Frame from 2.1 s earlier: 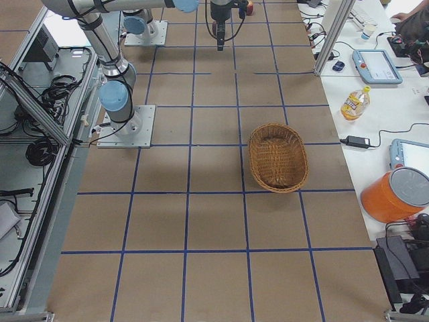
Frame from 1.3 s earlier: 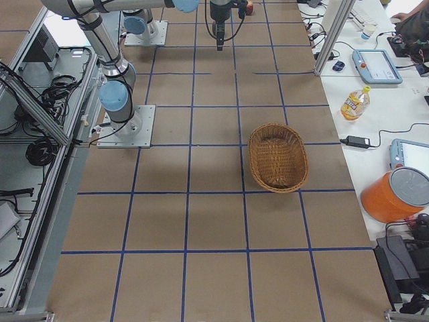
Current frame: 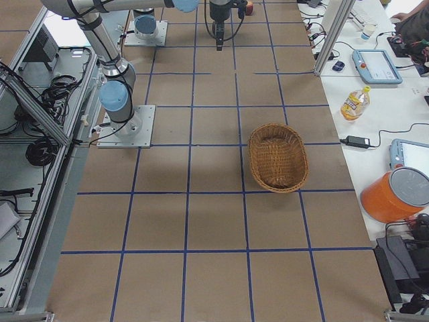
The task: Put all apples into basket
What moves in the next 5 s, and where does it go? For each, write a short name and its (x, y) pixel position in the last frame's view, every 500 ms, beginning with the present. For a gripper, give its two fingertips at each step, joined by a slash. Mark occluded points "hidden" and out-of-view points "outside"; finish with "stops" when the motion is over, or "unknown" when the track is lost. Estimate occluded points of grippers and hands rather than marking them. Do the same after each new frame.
dark red apple: hidden hidden hidden hidden hidden (227, 47) (230, 57) (232, 67) (241, 60) (246, 54) (246, 55)
robot's left gripper: (219, 12)/(220, 19) (220, 18)/(221, 26) (219, 21)/(221, 29) (221, 20)/(223, 26) (224, 27)/(228, 34) (225, 42)/(232, 48) (226, 56)/(234, 62) (229, 59)/(238, 67) (233, 51)/(242, 60) (239, 27)/(244, 35) outside/(237, 4)
robot's right gripper: (220, 36)/(220, 50) (219, 36)/(219, 50) (220, 36)/(220, 50) (219, 36)/(219, 50) (220, 36)/(220, 50) (220, 36)/(220, 50) (219, 35)/(219, 49) (219, 35)/(219, 49) (217, 41)/(217, 55) (214, 48)/(213, 62) (218, 49)/(217, 63)

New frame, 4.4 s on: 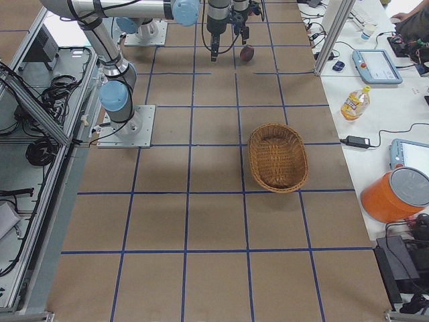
dark red apple: (247, 54) (246, 55) (245, 56) (245, 56) (245, 56) (245, 56) (245, 56) (245, 56) (247, 52) (250, 54) (256, 63)
robot's left gripper: (238, 35)/(244, 44) (237, 4)/(240, 12) outside outside outside/(216, 1) outside/(215, 6) (219, 3)/(216, 9) (219, 0)/(217, 6) outside outside/(219, 2) (224, 13)/(228, 19)
robot's right gripper: (214, 47)/(214, 61) (217, 49)/(216, 63) (223, 49)/(222, 64) (236, 44)/(232, 57) (242, 34)/(236, 46) (246, 39)/(239, 49) (248, 47)/(241, 57) (246, 50)/(239, 60) (247, 50)/(242, 59) (250, 45)/(244, 53) (257, 55)/(252, 64)

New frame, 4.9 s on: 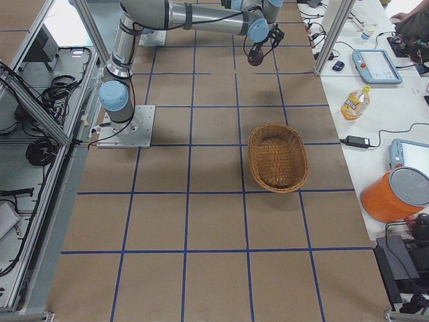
dark red apple: (255, 58) (261, 89) (266, 120) (271, 146) (276, 168) (278, 173) (280, 173) stops
robot's left gripper: (224, 10)/(227, 16) (227, 36)/(232, 42) (229, 55)/(235, 62) (229, 64)/(236, 71) (238, 56)/(244, 64) (242, 32)/(246, 40) (242, 10)/(242, 18) outside/(240, 5) outside/(242, 4) (245, 2)/(243, 9) (247, 5)/(245, 12)
robot's right gripper: (256, 53)/(250, 62) (265, 77)/(259, 87) (267, 109)/(263, 122) (271, 152)/(270, 167) (276, 166)/(276, 182) (277, 165)/(277, 181) (280, 167)/(279, 182) (281, 160)/(281, 178) (277, 111)/(278, 128) (263, 60)/(261, 74) (244, 55)/(241, 67)

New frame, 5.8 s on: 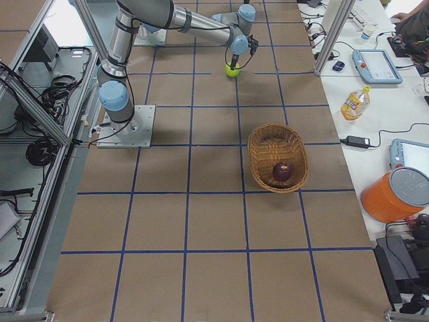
green apple: (233, 69) (233, 69) (233, 69) (233, 68) (238, 65) (248, 76) (264, 102) (268, 125) (270, 146) (267, 152) (267, 154)
red-yellow apple: hidden hidden hidden hidden hidden hidden (229, 41) (231, 53) (235, 66) stops
robot's left gripper: (248, 6)/(247, 12) (247, 2)/(246, 8) outside outside outside (227, 6)/(231, 12) (227, 35)/(232, 40) (231, 53)/(237, 59) (233, 64)/(239, 70) (233, 62)/(241, 70) (234, 41)/(240, 50)
robot's right gripper: (235, 59)/(232, 70) (235, 60)/(232, 71) (236, 62)/(232, 73) (236, 65)/(232, 75) (237, 63)/(234, 72) (254, 65)/(251, 76) (269, 94)/(269, 107) (272, 129)/(275, 144) (272, 140)/(274, 155) (269, 146)/(271, 161) (269, 145)/(271, 161)

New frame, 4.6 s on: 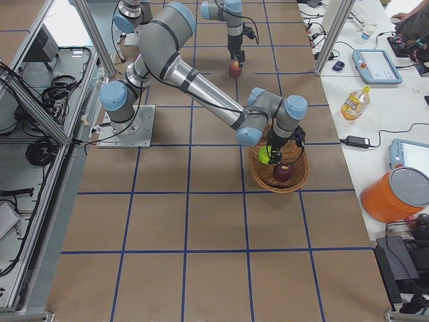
red-yellow apple: (235, 69) (235, 69) (235, 69) (235, 69) (235, 69) (235, 69) (236, 69) (236, 68) (239, 68) (254, 70) (266, 87)
robot's left gripper: (234, 59)/(241, 66) (233, 31)/(238, 39) outside/(228, 7) outside stops
robot's right gripper: (268, 147)/(270, 163) (269, 138)/(271, 155) (263, 91)/(265, 107) (250, 58)/(249, 72) (242, 55)/(239, 67) (236, 55)/(233, 68) (236, 58)/(233, 70) (236, 61)/(233, 73) (240, 64)/(237, 74) (251, 62)/(247, 72) (269, 80)/(266, 92)

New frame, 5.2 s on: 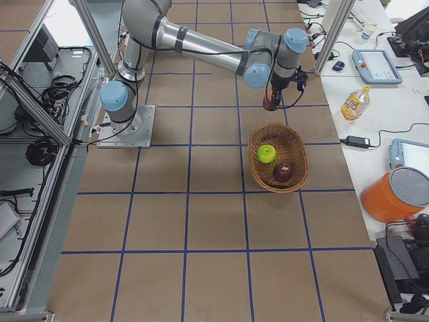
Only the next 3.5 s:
red-yellow apple: (271, 102) (271, 113) (270, 123) (270, 134) stops
robot's right gripper: (272, 96)/(271, 108) (274, 122)/(275, 135) (273, 127)/(274, 139) (272, 127)/(273, 142) (267, 102)/(268, 118) (237, 57)/(236, 71) (215, 48)/(213, 62) (216, 47)/(215, 61)

